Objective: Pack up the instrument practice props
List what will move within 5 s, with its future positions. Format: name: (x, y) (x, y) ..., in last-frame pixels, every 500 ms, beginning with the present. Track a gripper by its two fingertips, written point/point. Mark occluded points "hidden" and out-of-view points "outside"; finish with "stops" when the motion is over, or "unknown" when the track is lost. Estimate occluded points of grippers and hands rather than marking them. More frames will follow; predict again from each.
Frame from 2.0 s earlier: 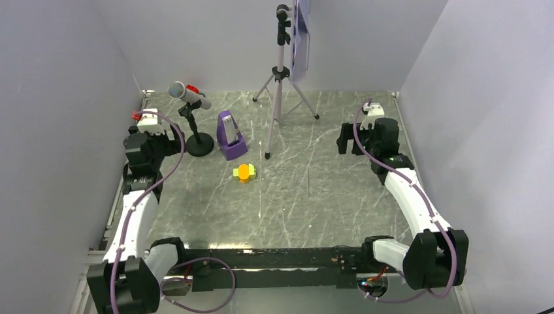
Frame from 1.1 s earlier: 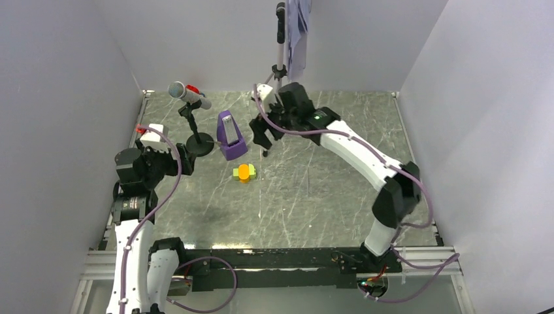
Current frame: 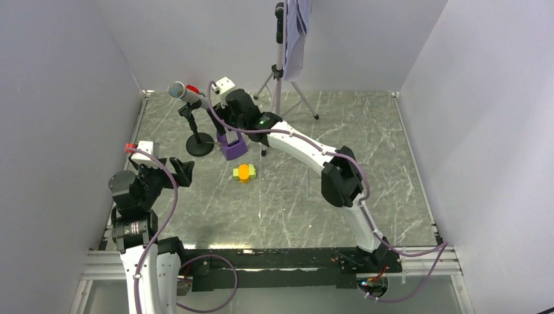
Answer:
purple metronome: (231, 138) (231, 138) (230, 139) (232, 138) (236, 150) (257, 186) (255, 192) stops
robot's left gripper: (166, 159)/(192, 161) (165, 158)/(191, 161) (164, 159)/(190, 161) (165, 158)/(191, 161) (171, 158)/(196, 163) (193, 161)/(209, 177) (215, 166)/(226, 186) (221, 170)/(230, 192) (239, 157)/(242, 182) (248, 168)/(246, 188) (250, 171)/(250, 183)
robot's right gripper: (216, 123)/(235, 111) (215, 119)/(230, 109) (219, 122)/(228, 115) (220, 122)/(230, 113) (228, 136)/(234, 123) (248, 178)/(251, 165) (249, 186)/(251, 173) (244, 186)/(246, 161) (274, 175)/(279, 154) (279, 186)/(280, 170) (272, 185)/(275, 169)

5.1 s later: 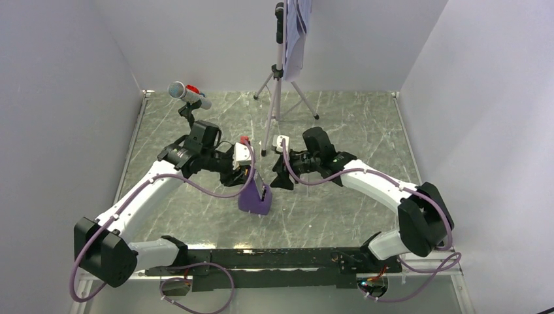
robot's right gripper: (270, 185)/(272, 171) (267, 191)/(268, 179) (259, 190)/(260, 180) (259, 185)/(261, 177) (261, 181)/(261, 178) (259, 178)/(260, 176) (258, 178)/(259, 175) stops

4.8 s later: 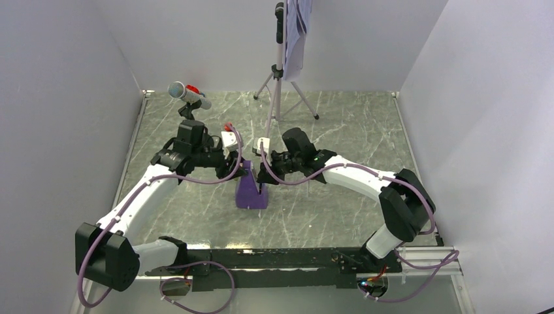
clear plastic metronome cover: (300, 180) (300, 180) (300, 180) (300, 180) (300, 180) (300, 181) (293, 181) (272, 146) (252, 115) (245, 113) (250, 125)
robot's left gripper: (245, 162)/(247, 172) (239, 162)/(244, 179) (242, 166)/(245, 188) (229, 168)/(234, 192) (223, 176)/(229, 198) (221, 178)/(228, 200) (220, 176)/(228, 198) (221, 151)/(230, 175) (238, 130)/(246, 151) (244, 126)/(251, 142) (242, 125)/(250, 139)
robot's right gripper: (257, 182)/(257, 177) (257, 184)/(258, 172) (283, 160)/(298, 148) (292, 176)/(312, 174) (293, 178)/(308, 177) (292, 180)/(304, 177) (289, 188)/(298, 182) (276, 146)/(282, 136) (248, 109)/(257, 101) (245, 107)/(254, 99) (249, 117)/(258, 109)

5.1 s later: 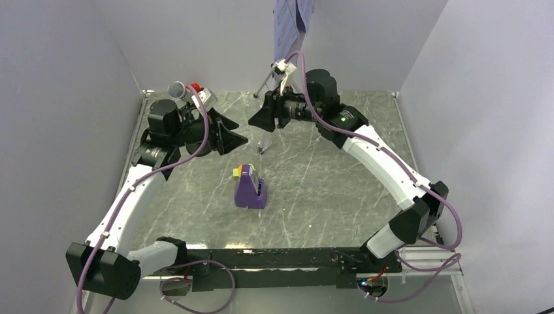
clear plastic metronome cover: (251, 127) (258, 131) (256, 131) (257, 135) (275, 146) (275, 169) (271, 178) (265, 182) stops
robot's left gripper: (239, 126)/(248, 139) (240, 135)/(248, 150) (248, 130)/(258, 143) (243, 126)/(255, 140) (234, 148)/(241, 173) (241, 161)/(244, 183) (247, 166)/(248, 181) stops
robot's right gripper: (250, 120)/(258, 113) (255, 122)/(265, 117) (254, 123)/(264, 118) (255, 127)/(263, 122) (275, 140)/(280, 129) (276, 164)/(278, 150) (269, 173)/(271, 159) (265, 180)/(264, 166) (263, 184)/(262, 170) (258, 179)/(258, 165) (259, 180)/(259, 167)

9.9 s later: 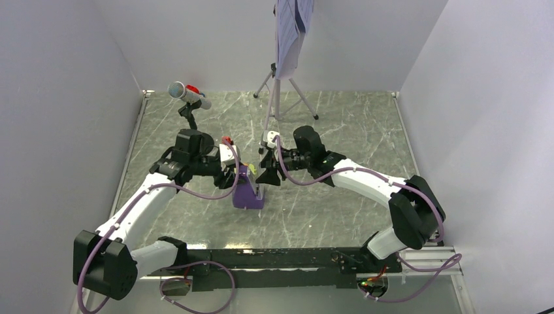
purple metronome: (248, 189) (248, 189) (248, 189) (247, 188) (245, 186) (243, 185) (243, 185) (243, 185) (243, 185) (251, 180) (255, 179)
robot's left gripper: (244, 168)/(246, 181) (244, 167)/(246, 180) (244, 167)/(245, 180) (244, 167)/(245, 180) (242, 166)/(244, 179) (241, 164)/(243, 177) (238, 161)/(243, 181) (222, 155)/(232, 174) (218, 157)/(231, 170) (237, 148)/(248, 161) (218, 140)/(235, 155)
robot's right gripper: (256, 180)/(258, 167) (255, 178)/(257, 166) (251, 182)/(252, 170) (250, 182)/(251, 169) (247, 180)/(248, 167) (244, 179)/(245, 166) (246, 190)/(248, 166) (254, 182)/(257, 157) (258, 172)/(255, 145) (260, 178)/(259, 153) (257, 178)/(255, 152)

